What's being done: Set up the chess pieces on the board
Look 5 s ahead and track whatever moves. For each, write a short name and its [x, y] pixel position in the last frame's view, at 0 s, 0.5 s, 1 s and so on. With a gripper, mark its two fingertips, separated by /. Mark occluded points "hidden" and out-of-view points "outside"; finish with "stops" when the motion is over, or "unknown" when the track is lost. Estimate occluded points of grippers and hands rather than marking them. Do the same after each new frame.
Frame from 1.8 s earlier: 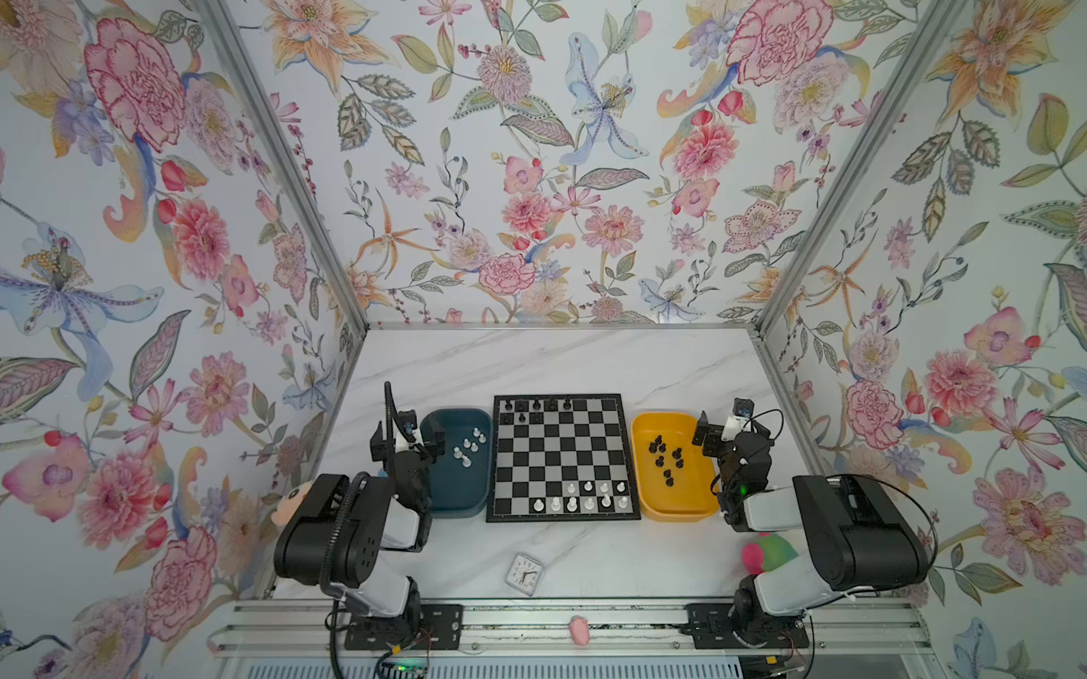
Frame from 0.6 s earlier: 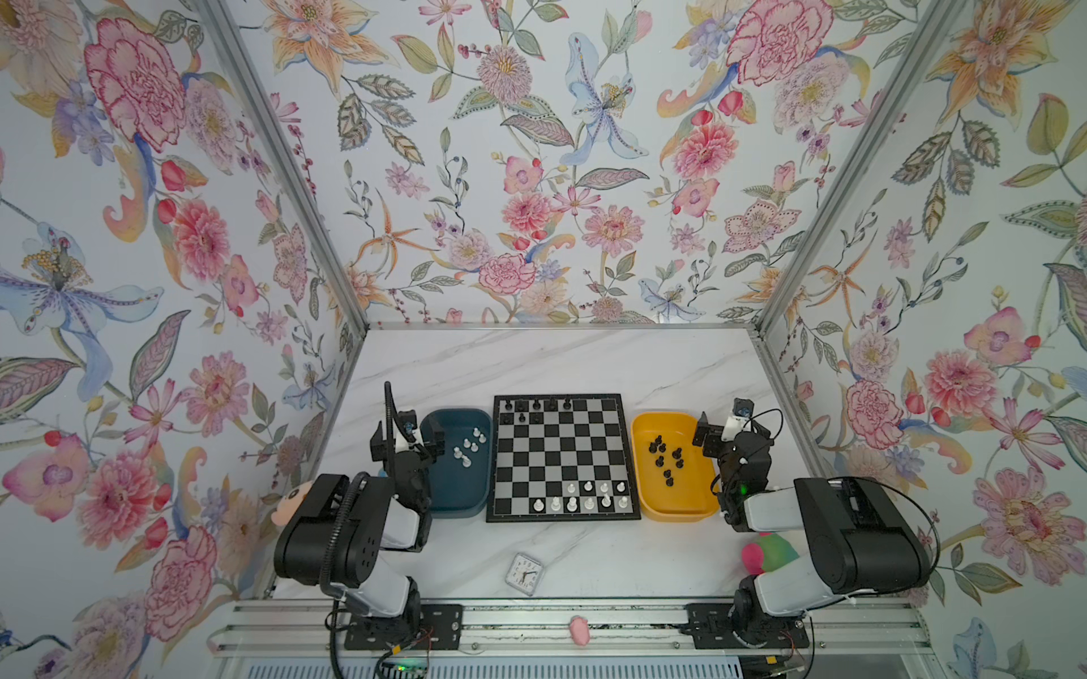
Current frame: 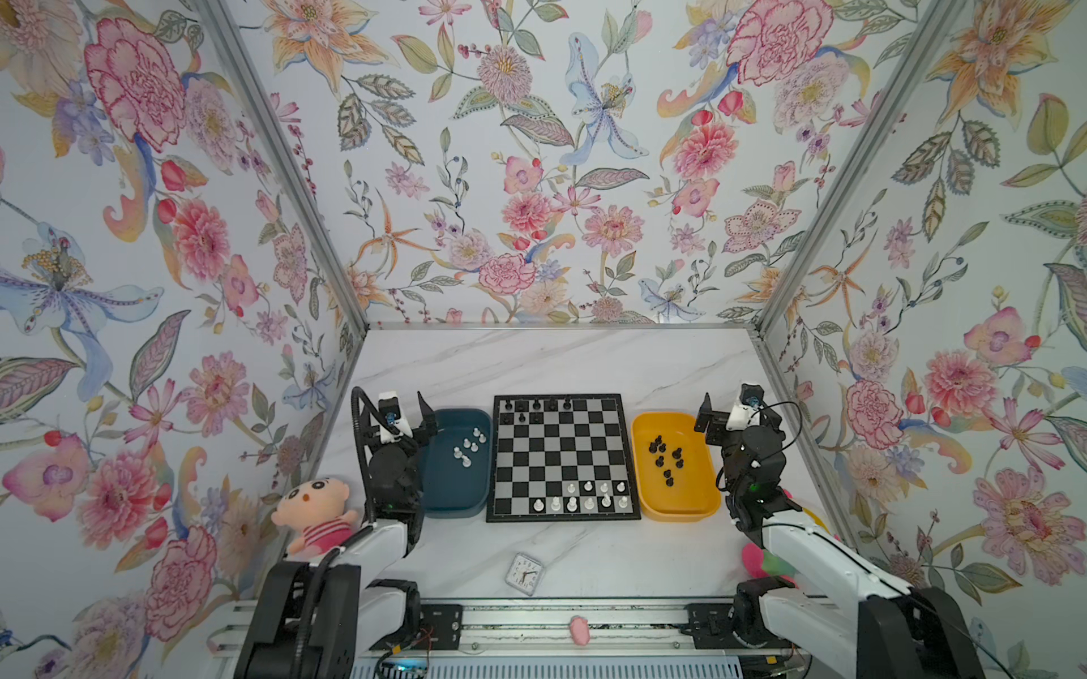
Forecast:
left gripper: [367, 399]/[419, 392] [392, 372]/[445, 367] [420, 365]/[472, 362] [433, 367]/[482, 364] stops
right gripper: [707, 394]/[756, 399] [695, 387]/[737, 389] [673, 402]/[699, 403] [660, 420]/[678, 420] [656, 431]/[672, 431] [654, 436]/[669, 436] stops

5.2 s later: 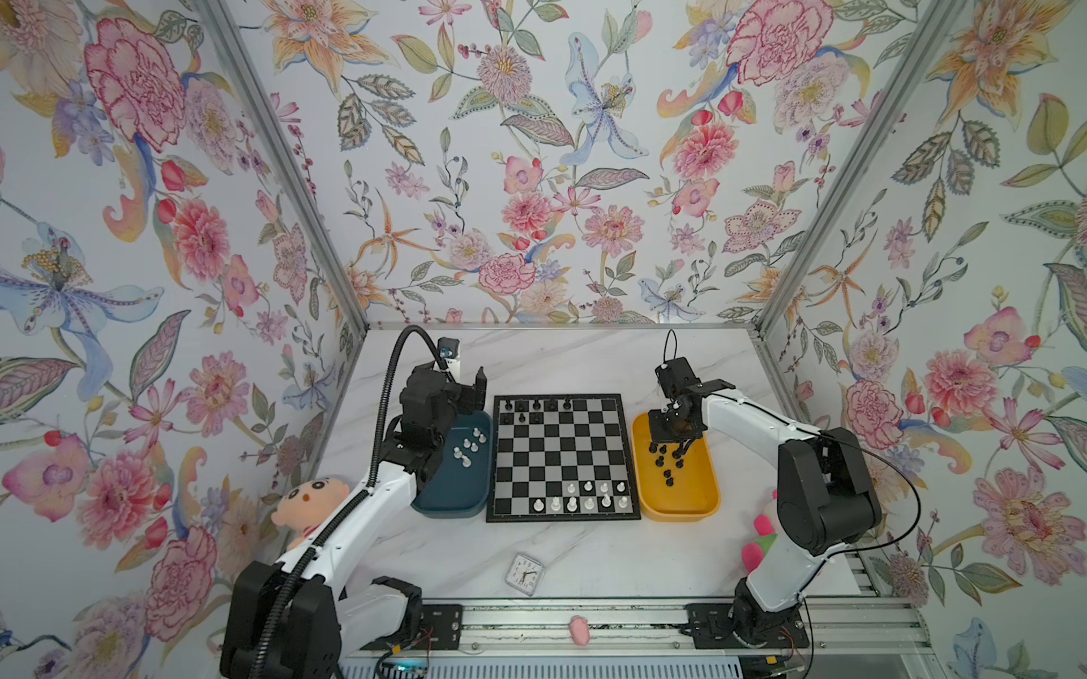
right gripper: [656, 438]/[664, 438] [652, 424]/[661, 424] [611, 412]/[619, 412] [570, 407]/[579, 407] [550, 408]/[558, 408] [547, 409]/[555, 409] [547, 409]/[555, 409] [545, 409]/[557, 409] [543, 409]/[559, 409] [574, 394]/[589, 394] [641, 426]/[657, 426]

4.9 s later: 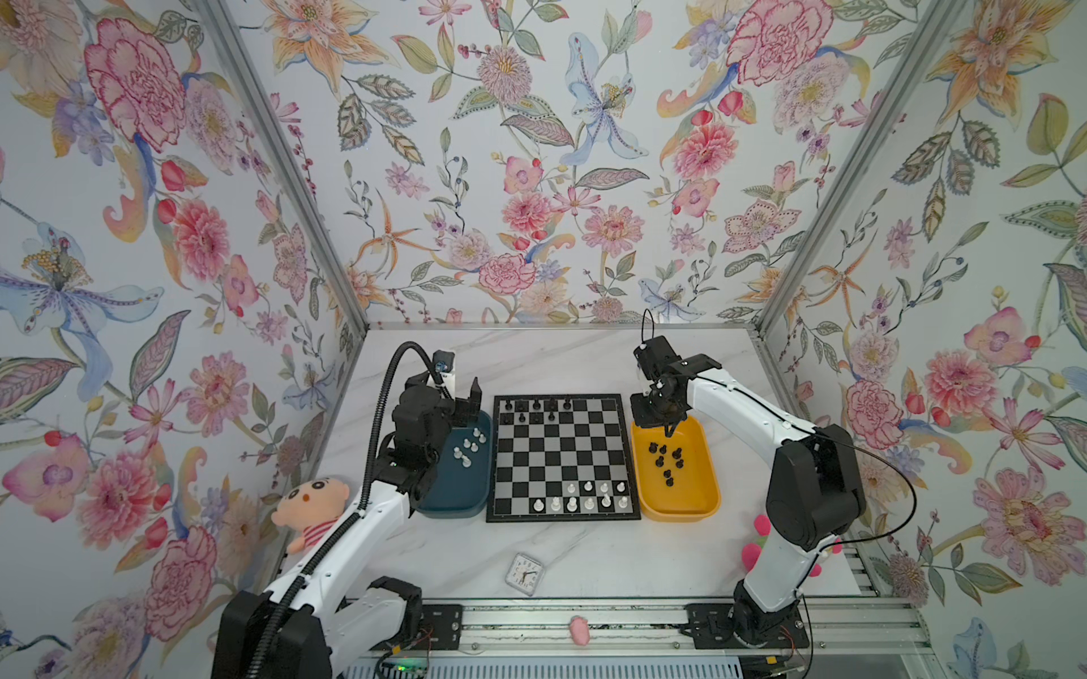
right gripper: [637, 423]/[652, 423] [659, 440]/[674, 440] [658, 439]/[674, 439] [656, 445]/[670, 445] [656, 447]/[667, 447] [657, 441]/[667, 441] [658, 436]/[666, 436] [653, 430]/[660, 430] [623, 423]/[629, 423] [592, 416]/[599, 416] [572, 413]/[579, 413]

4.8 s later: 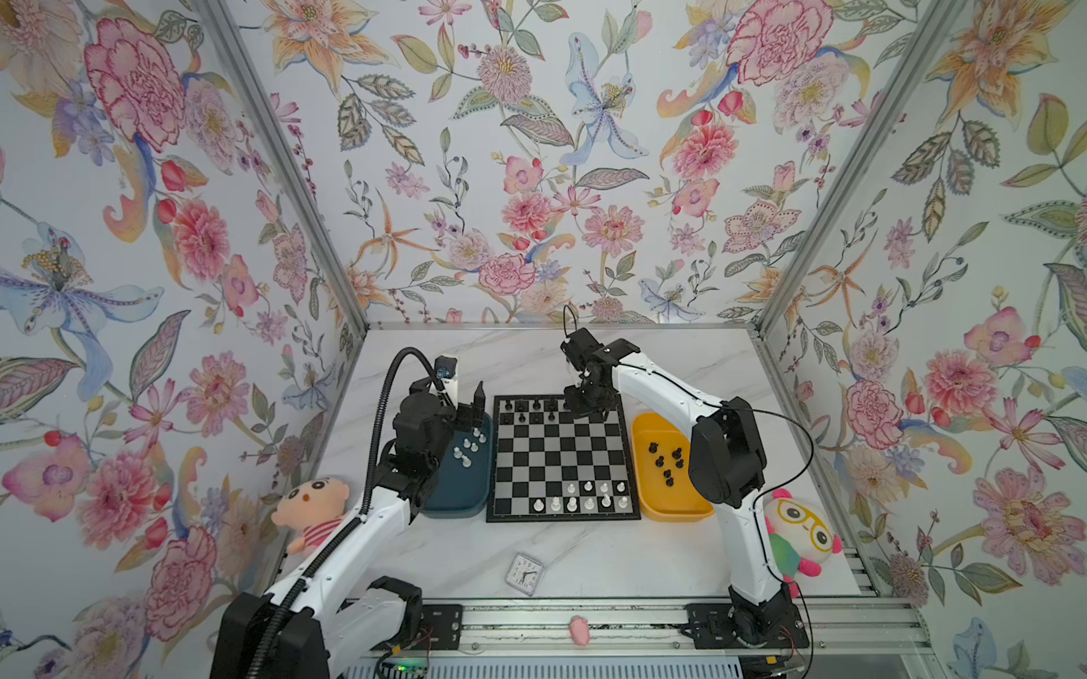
left gripper: [433, 384]/[482, 380] [433, 384]/[482, 380] [433, 384]/[481, 380] [433, 384]/[481, 380] [433, 384]/[481, 380] [433, 384]/[481, 381] [441, 381]/[485, 379] [451, 414]/[481, 412] [452, 445]/[475, 443] [449, 457]/[471, 454] [448, 462]/[468, 458]
right gripper: [574, 412]/[581, 412] [569, 414]/[576, 414] [564, 415]/[571, 415] [561, 416]/[570, 416] [559, 416]/[571, 416] [559, 410]/[572, 410] [568, 404]/[582, 404] [589, 403]/[603, 403] [601, 405]/[615, 405] stops

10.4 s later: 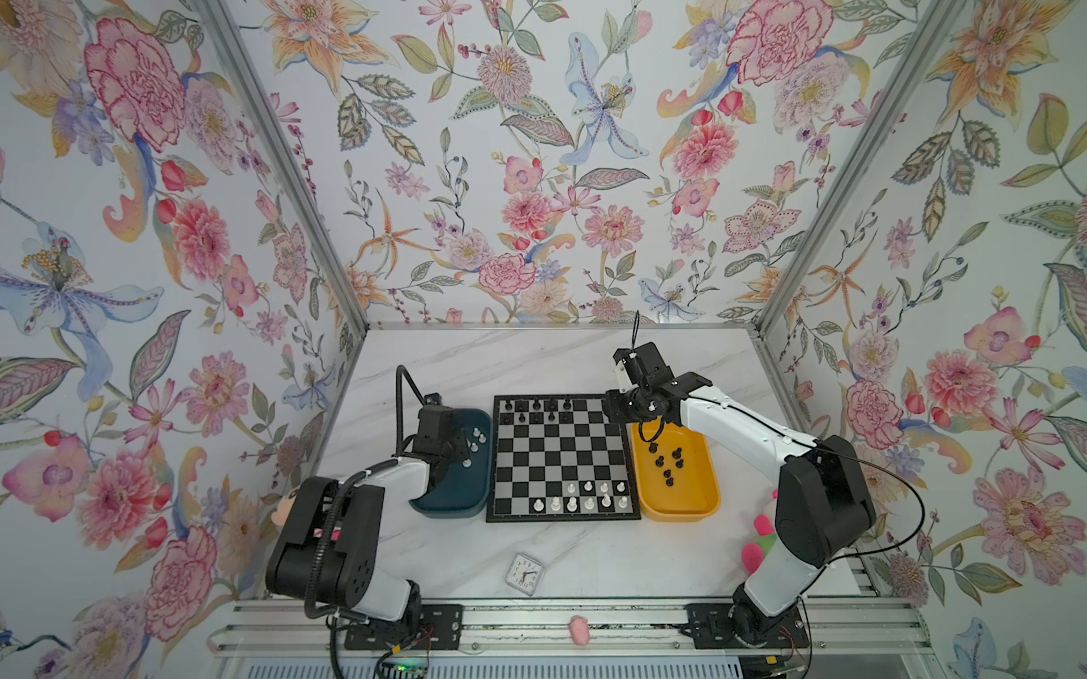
left gripper: [448, 455]/[464, 453] [443, 435]/[464, 435] [443, 448]/[460, 448] [443, 448]/[459, 448] [443, 448]/[459, 448] [445, 448]/[455, 448] [446, 446]/[455, 446] [447, 445]/[455, 445] [445, 438]/[453, 438] [453, 429]/[461, 429] [477, 431]/[486, 431]

